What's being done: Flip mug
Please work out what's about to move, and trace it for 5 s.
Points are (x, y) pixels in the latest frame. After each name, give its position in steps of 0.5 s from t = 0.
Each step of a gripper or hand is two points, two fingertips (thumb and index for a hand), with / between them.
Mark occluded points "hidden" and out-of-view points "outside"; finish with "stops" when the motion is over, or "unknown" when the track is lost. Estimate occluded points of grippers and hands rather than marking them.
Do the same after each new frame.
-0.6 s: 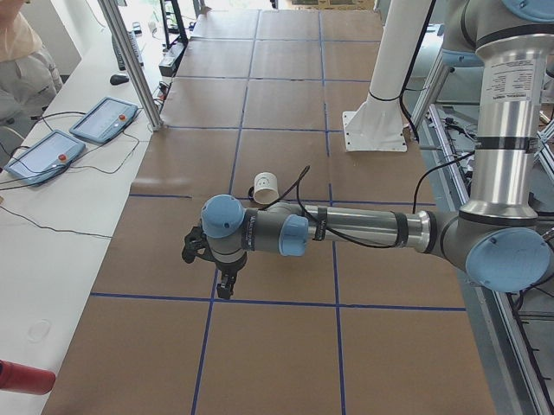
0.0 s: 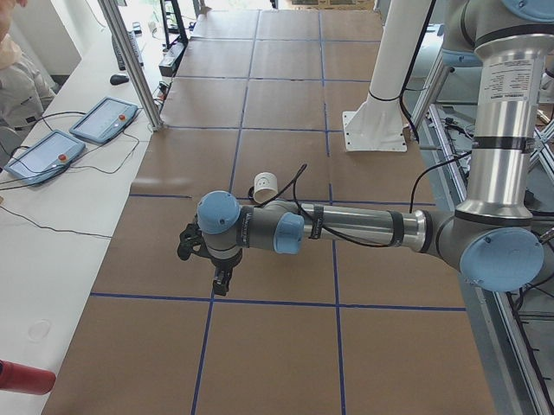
white mug with black handle: (265, 188) (265, 188) (265, 188) (265, 188) (265, 188) (265, 186) (263, 180) (262, 173) (257, 156) (255, 139) (264, 125)
robot gripper: (219, 296)/(222, 290) (232, 273)/(236, 268) (246, 251)/(249, 246) (257, 229)/(259, 224) (260, 209)/(261, 203) (262, 193)/(262, 186) (261, 185)/(262, 179) (260, 175)/(261, 170) (257, 155)/(258, 151) (255, 135)/(256, 131) (263, 120)/(264, 116)
human hand on the left: outside outside outside (52, 62)/(47, 66) (58, 50)/(53, 54) (66, 41)/(62, 44) (79, 35)/(79, 40) (91, 30)/(93, 36) (93, 24)/(93, 29) (95, 20)/(93, 23) (96, 19)/(94, 23)

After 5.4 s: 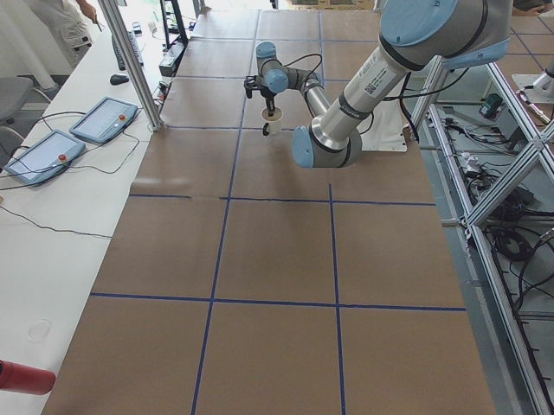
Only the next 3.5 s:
robot gripper: (271, 117)/(272, 113) (264, 119)/(265, 115) (256, 121)/(258, 117) (240, 149)/(243, 145) (232, 224)/(235, 219) (224, 296)/(228, 291) (230, 304)/(233, 299) (230, 304)/(234, 299)
human hand on the left: (96, 18)/(94, 22) (94, 17)/(91, 21) (92, 15)/(89, 19) (90, 15)/(87, 19) (78, 20)/(74, 24) (65, 25)/(61, 29) (41, 36)/(36, 41) (31, 41)/(26, 46)

